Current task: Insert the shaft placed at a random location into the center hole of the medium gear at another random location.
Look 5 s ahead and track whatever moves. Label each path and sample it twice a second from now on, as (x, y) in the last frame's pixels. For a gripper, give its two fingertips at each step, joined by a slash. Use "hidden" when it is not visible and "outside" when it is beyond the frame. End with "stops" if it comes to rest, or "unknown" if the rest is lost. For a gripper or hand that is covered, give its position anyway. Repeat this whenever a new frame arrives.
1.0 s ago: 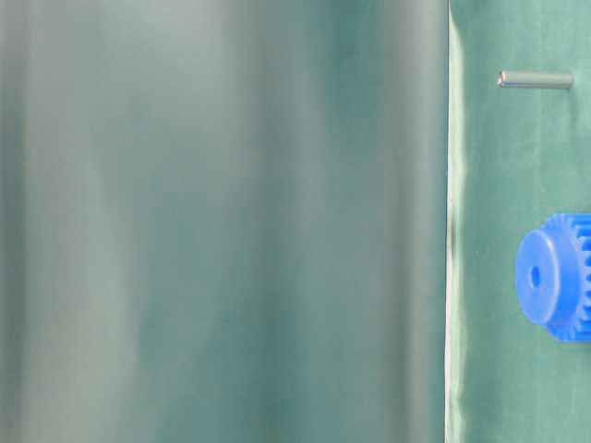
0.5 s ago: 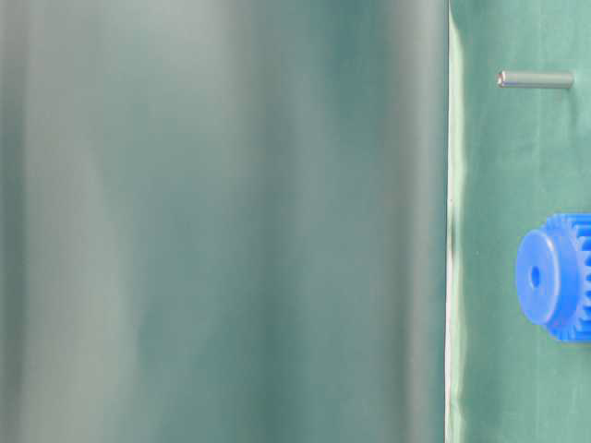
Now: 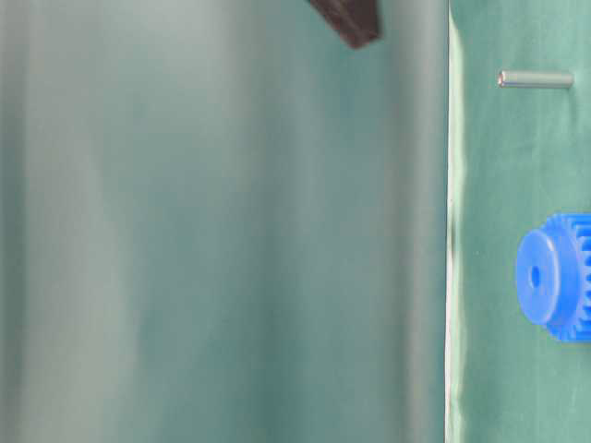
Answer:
silver metal shaft: (536, 79) (536, 79) (536, 79) (536, 79) (508, 86) (456, 85) (454, 104) (470, 188) (476, 234) (477, 264) (484, 266)
black robot gripper: (371, 38)/(357, 45) (493, 79)/(463, 77) (528, 93)/(495, 87) (515, 91)/(507, 90) (485, 96)/(478, 93) (434, 95)/(429, 92) (431, 113)/(425, 110) (445, 198)/(439, 195) (448, 245)/(443, 241) (448, 277)/(443, 273) (454, 280)/(449, 276)

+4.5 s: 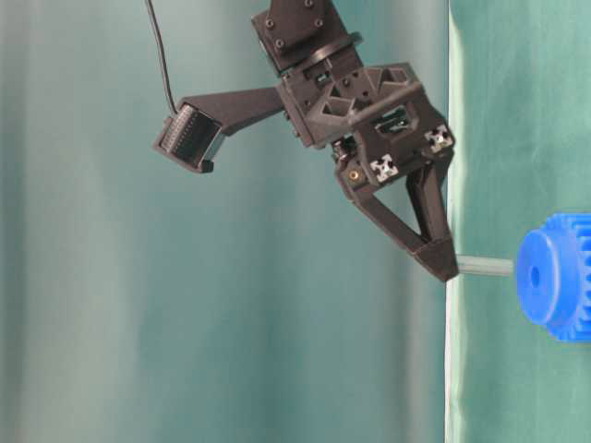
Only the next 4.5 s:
silver metal shaft: (477, 265) (484, 266) (491, 266) (495, 269) (499, 272) (499, 276) (484, 279) hidden hidden hidden
black robot gripper: (448, 278)/(443, 274) (454, 280)/(449, 276) (461, 282)/(456, 277) (466, 286)/(461, 282) (471, 292)/(465, 288) (471, 298)/(466, 293) (456, 299)/(452, 294) (489, 296)/(484, 291) (522, 292)/(516, 288) (531, 290)/(515, 282)

